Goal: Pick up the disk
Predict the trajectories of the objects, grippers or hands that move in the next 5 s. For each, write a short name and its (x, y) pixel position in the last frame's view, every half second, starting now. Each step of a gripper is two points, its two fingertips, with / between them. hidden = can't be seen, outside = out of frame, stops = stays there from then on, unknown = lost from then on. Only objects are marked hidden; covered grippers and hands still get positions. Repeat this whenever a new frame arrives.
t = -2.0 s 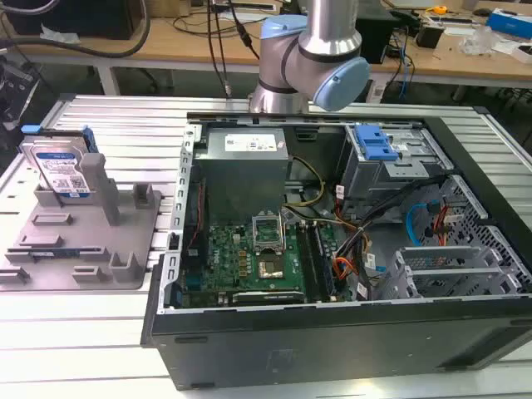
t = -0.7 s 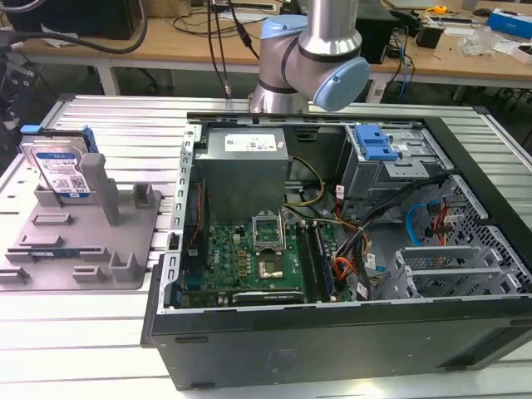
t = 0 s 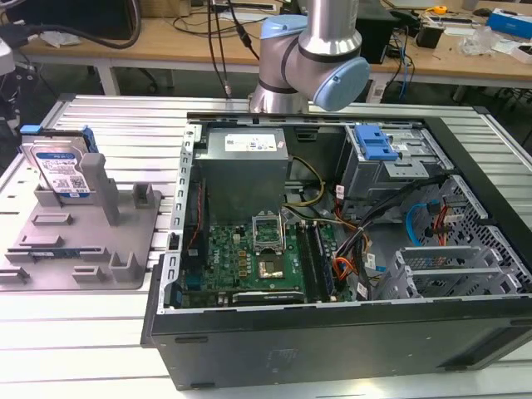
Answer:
robot gripper: (21, 145)/(30, 138) (26, 142)/(34, 135) (29, 140)/(36, 133) (30, 140)/(36, 131) (31, 138)/(35, 130) (29, 137)/(33, 128) (26, 136)/(32, 126) (24, 136)/(31, 124) (23, 135)/(30, 123) stops

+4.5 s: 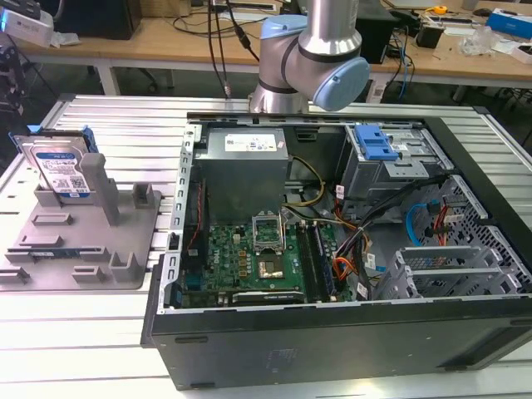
robot gripper: (22, 135)/(29, 122) (20, 134)/(31, 120) (18, 133)/(34, 117) (18, 132)/(36, 115) (19, 130)/(37, 113) (21, 127)/(39, 111) (21, 126)/(39, 110) (18, 128)/(36, 112) (19, 132)/(36, 117) (22, 138)/(39, 122) (23, 141)/(40, 126)

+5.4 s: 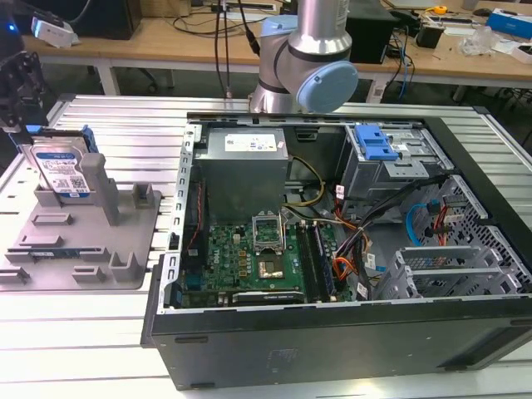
robot gripper: (24, 144)/(42, 128) (25, 146)/(42, 130) (26, 148)/(43, 132) (27, 150)/(44, 135) (29, 152)/(45, 136) (31, 154)/(45, 139) (32, 155)/(44, 140) (33, 155)/(43, 142) stops

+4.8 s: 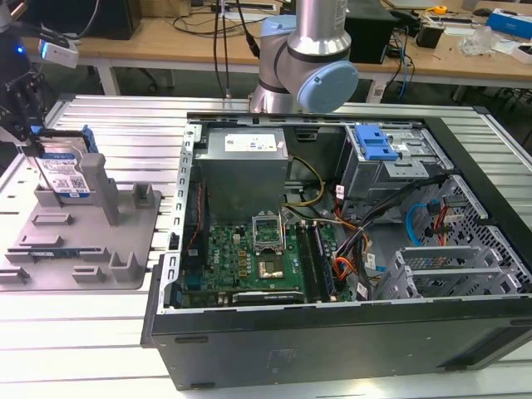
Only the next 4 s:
hard disk in blue caddy: (61, 165) (59, 160) (57, 155) (55, 150) (53, 145) (47, 131) (40, 115) (33, 98) (22, 71)
robot gripper: (35, 156)/(41, 146) (31, 150)/(37, 140) (28, 144)/(34, 135) (24, 138)/(30, 129) (21, 132)/(27, 123) (12, 114)/(18, 105) (5, 96)/(9, 88) (0, 82)/(3, 74) outside

